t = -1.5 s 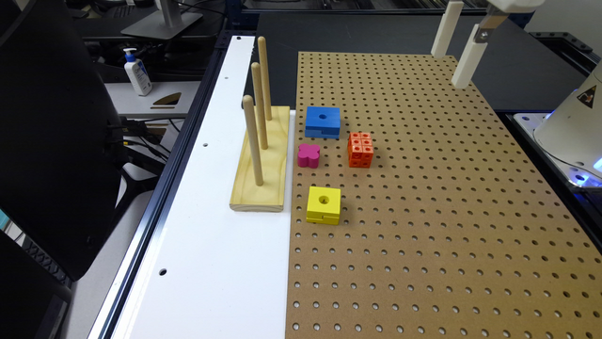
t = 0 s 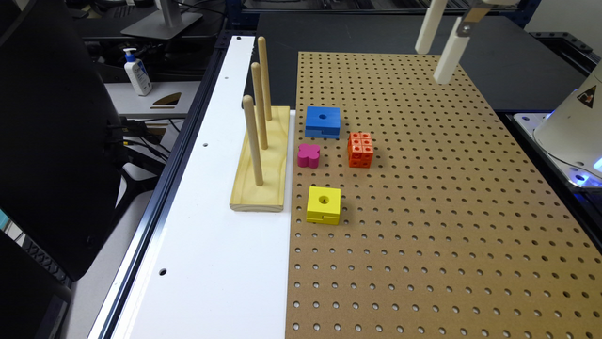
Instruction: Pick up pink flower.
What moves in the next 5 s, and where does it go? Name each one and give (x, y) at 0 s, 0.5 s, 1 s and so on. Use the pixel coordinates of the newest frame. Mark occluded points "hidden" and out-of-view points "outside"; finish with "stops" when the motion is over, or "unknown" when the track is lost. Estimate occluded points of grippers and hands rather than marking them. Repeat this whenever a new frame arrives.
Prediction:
gripper: (430, 56) (398, 63) (389, 61) (369, 63) (337, 66) (331, 84) (330, 95) (325, 110) (323, 121) (322, 122) (316, 139)

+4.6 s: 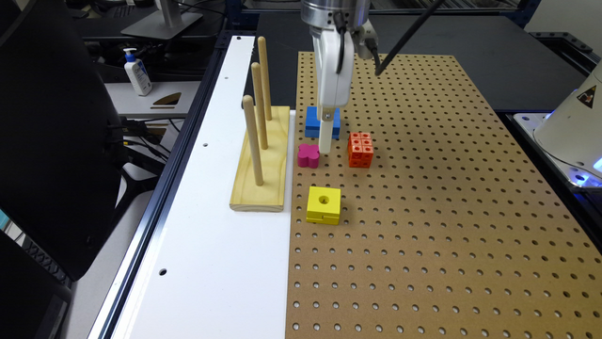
pink flower block: (309, 155) (309, 155) (309, 155) (309, 155) (309, 155) (309, 155) (309, 156) (309, 158) (309, 158) (308, 146) (310, 127)
gripper: (322, 124) (314, 139) (314, 141) (312, 147) (313, 153) (310, 154) (308, 154) (308, 155) (308, 154) (307, 146) (308, 128)

